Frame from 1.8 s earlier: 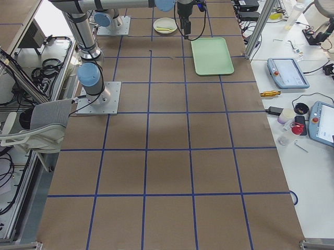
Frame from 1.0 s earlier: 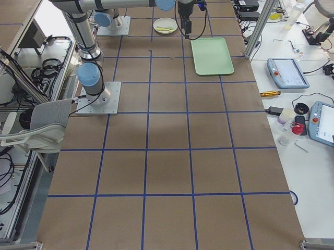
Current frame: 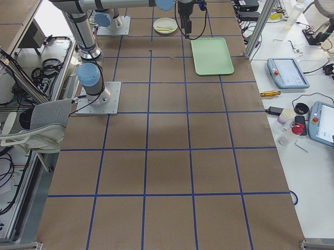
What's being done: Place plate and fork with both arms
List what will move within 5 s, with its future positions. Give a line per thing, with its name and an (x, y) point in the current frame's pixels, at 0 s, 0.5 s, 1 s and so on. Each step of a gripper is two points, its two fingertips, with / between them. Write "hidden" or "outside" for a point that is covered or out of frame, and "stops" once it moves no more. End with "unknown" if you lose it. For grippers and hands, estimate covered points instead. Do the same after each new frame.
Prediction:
white round plate: (165, 26) (165, 26) (165, 26) (165, 26) (165, 26) (165, 26) (165, 26) (173, 25) (191, 23) (203, 31) (211, 42)
yellow plastic fork: (165, 29) (165, 29) (165, 29) (165, 29) (165, 29) (165, 29) (165, 29) (173, 29) (191, 28) (202, 35) (210, 46)
pale green spoon: (164, 27) (164, 27) (164, 27) (164, 27) (164, 27) (164, 27) (164, 27) (172, 26) (189, 25) (200, 32) (208, 43)
robot's left gripper: outside/(174, 1) outside/(174, 1) outside/(173, 2) (169, 4)/(168, 10) (164, 14)/(164, 19) (163, 18)/(163, 20) (163, 19)/(163, 20) (168, 16)/(168, 17) (181, 14)/(181, 14) (200, 23)/(200, 23) (211, 37)/(211, 37)

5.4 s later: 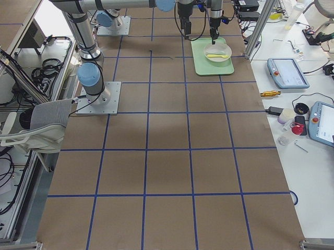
robot's left gripper: (213, 43)/(213, 43) (208, 45)/(208, 46) (208, 37)/(210, 39) (197, 10)/(200, 16) outside/(185, 3) outside/(179, 2) stops
robot's right gripper: (183, 30)/(186, 40) (183, 30)/(186, 40) (183, 30)/(186, 40) (183, 30)/(186, 40) (182, 30)/(186, 40) (190, 30)/(194, 40) (204, 38)/(208, 47) (214, 43)/(217, 52) (214, 46)/(216, 54) (211, 51)/(213, 56) (210, 53)/(211, 58)

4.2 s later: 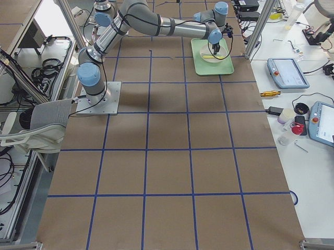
yellow plastic fork: (213, 57) (213, 57) (213, 57) (213, 57) (213, 57) (213, 57) (214, 55) (216, 58) (216, 66) (217, 69) (217, 69)
robot's right gripper: (213, 48)/(215, 55) (210, 52)/(212, 57) (209, 54)/(210, 59) (208, 56)/(209, 60) (208, 55)/(209, 60) (207, 57)/(208, 61) (207, 57)/(208, 59) (211, 56)/(211, 58) (212, 66)/(212, 68) (209, 66)/(210, 71) (202, 59)/(206, 68)

